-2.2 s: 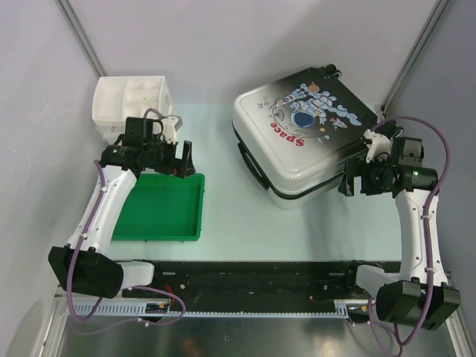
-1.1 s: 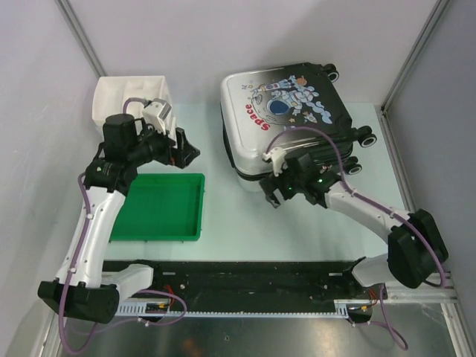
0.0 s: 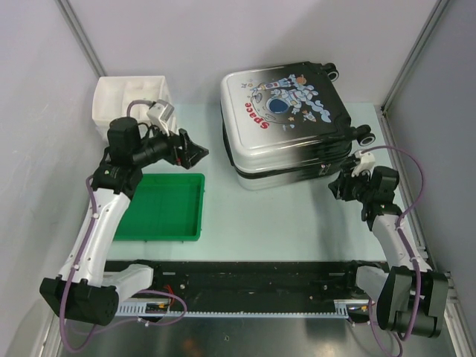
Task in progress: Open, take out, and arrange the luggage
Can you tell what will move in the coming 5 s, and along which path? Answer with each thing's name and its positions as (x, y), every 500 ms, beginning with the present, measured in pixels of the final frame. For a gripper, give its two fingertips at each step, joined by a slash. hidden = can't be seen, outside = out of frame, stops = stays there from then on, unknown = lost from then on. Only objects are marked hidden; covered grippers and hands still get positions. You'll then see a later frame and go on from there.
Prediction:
robot's left gripper: (189, 141)/(208, 150) (190, 143)/(209, 152) (190, 142)/(209, 150) (193, 145)/(211, 151) (218, 126)/(236, 146) (274, 125)/(283, 153) (260, 131)/(267, 156) (248, 130)/(255, 153) (248, 128)/(255, 151) (245, 124)/(252, 146) (242, 121)/(251, 144)
robot's right gripper: (329, 185)/(338, 183) (326, 172)/(333, 171) (326, 169)/(333, 168) (328, 167)/(329, 167) (343, 167)/(343, 167) (334, 167)/(334, 167) (345, 165)/(345, 165) (350, 154)/(350, 154) (352, 147)/(352, 147) (346, 139)/(346, 139) (349, 121)/(354, 121)

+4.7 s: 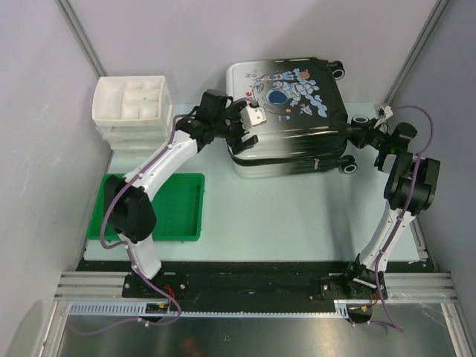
space-print hard-shell suitcase: (288, 118) (288, 118) (280, 125) (272, 133) (271, 133) (265, 135) stops
robot's left gripper: (244, 122)/(252, 145) (238, 119)/(250, 140) (210, 116)/(229, 130) (219, 133)/(236, 143) (223, 131)/(239, 144) (231, 134)/(246, 152) (222, 131)/(238, 147) (222, 132)/(238, 147) (222, 136)/(238, 151) stops
robot's right gripper: (344, 131)/(344, 131) (354, 127)/(359, 130) (335, 156)/(337, 159) (310, 181)/(312, 183) (330, 171)/(338, 175) (291, 183)/(299, 179) (295, 175)/(304, 173) (284, 178)/(291, 180) (303, 180)/(311, 182) (289, 189)/(296, 184) (282, 183)/(286, 179)

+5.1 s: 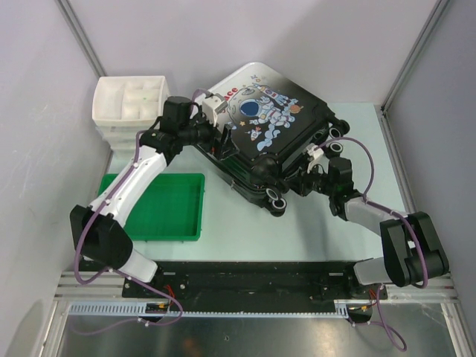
space-print hard-shell suitcase: (262, 135) (262, 135) (262, 135) (262, 135) (259, 134) (253, 133) (251, 132) (251, 132) (251, 132) (260, 131) (269, 127)
robot's left gripper: (222, 136)/(238, 149) (216, 129)/(232, 141) (267, 132)/(276, 161) (290, 166)/(292, 193) (274, 176)/(275, 199) (259, 176)/(261, 199) (260, 176)/(262, 198) (258, 170)/(261, 190) (257, 169)/(260, 189) (252, 169)/(255, 188) (250, 161)/(253, 180)
robot's right gripper: (285, 181)/(285, 181) (304, 168)/(304, 168) (304, 164)/(304, 164) (304, 164)/(304, 164) (299, 165)/(299, 165) (287, 168)/(288, 167) (285, 170)/(285, 170) (305, 160)/(305, 160) (315, 151)/(315, 151) (325, 162)/(325, 162) (334, 158)/(334, 158)

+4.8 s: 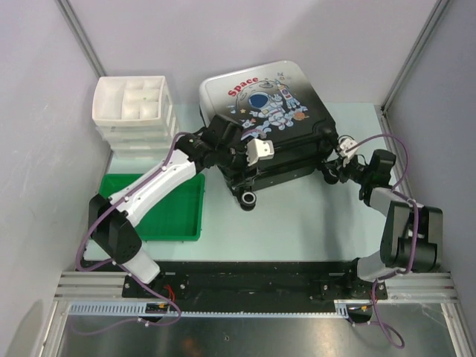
robot's left gripper: (248, 163)/(251, 182) (250, 160)/(253, 178) (250, 160)/(253, 178) (251, 160)/(254, 179) (233, 131)/(246, 151) (207, 117)/(228, 127) (200, 123)/(224, 127) (200, 126)/(223, 129) (200, 131)/(223, 134) (202, 128)/(225, 130) (221, 112)/(241, 115)
robot's right gripper: (329, 163)/(329, 163) (341, 148)/(341, 148) (337, 135)/(337, 135) (321, 114)/(321, 114) (329, 128)/(340, 131) (341, 112)/(359, 112) (316, 129)/(336, 122) (321, 133)/(340, 127) (342, 149)/(361, 145) (333, 154)/(341, 152) (317, 183)/(329, 181)

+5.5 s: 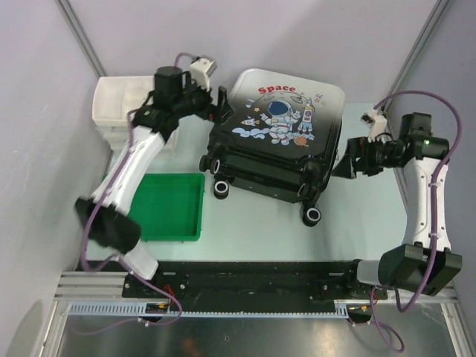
space-print hard-shell suitcase: (277, 140) (277, 140) (282, 139) (286, 138) (290, 137) stops
robot's left gripper: (214, 100)/(235, 111) (202, 138)/(223, 150) (213, 148)/(224, 156) (218, 138)/(226, 152) (219, 135)/(227, 150) (221, 127)/(229, 140) (206, 105)/(222, 123) (228, 132)/(245, 153) (243, 142)/(265, 160) (287, 174)/(309, 195) (295, 171)/(318, 191)
robot's right gripper: (332, 174)/(350, 169) (346, 170)/(364, 168) (355, 173)/(372, 170) (358, 182)/(374, 178) (337, 169)/(351, 159) (343, 162)/(344, 161) (341, 168)/(341, 167) (343, 171)/(358, 163) (336, 166)/(346, 161) (341, 161)/(341, 161) (337, 166)/(337, 166)

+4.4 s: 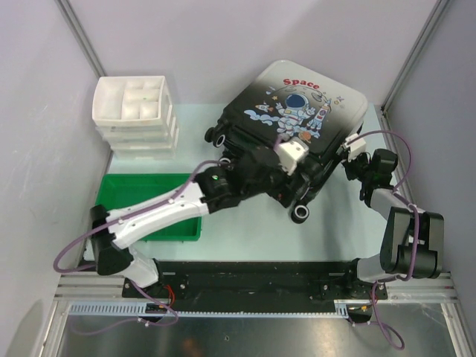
space-print hard-shell suitcase: (292, 135) (290, 136) (288, 138) (284, 140) (282, 138) (288, 137) (288, 136) (286, 133) (285, 130) (288, 145) (286, 146)
robot's left gripper: (279, 169)/(301, 190) (297, 172)/(320, 192) (280, 180)/(299, 197) (265, 192)/(274, 201) (238, 182)/(246, 193) (229, 164)/(234, 176) (224, 161)/(227, 174) (223, 160)/(226, 173) (221, 150)/(224, 163) (218, 154)/(220, 168) (213, 153)/(215, 167)
robot's right gripper: (341, 160)/(341, 160) (337, 165)/(337, 165) (334, 169)/(334, 169) (337, 172)/(337, 172) (350, 167)/(350, 167) (353, 177)/(353, 177) (360, 175)/(360, 175) (358, 160)/(358, 160) (353, 148)/(353, 148) (357, 180)/(357, 180) (355, 188)/(355, 188)

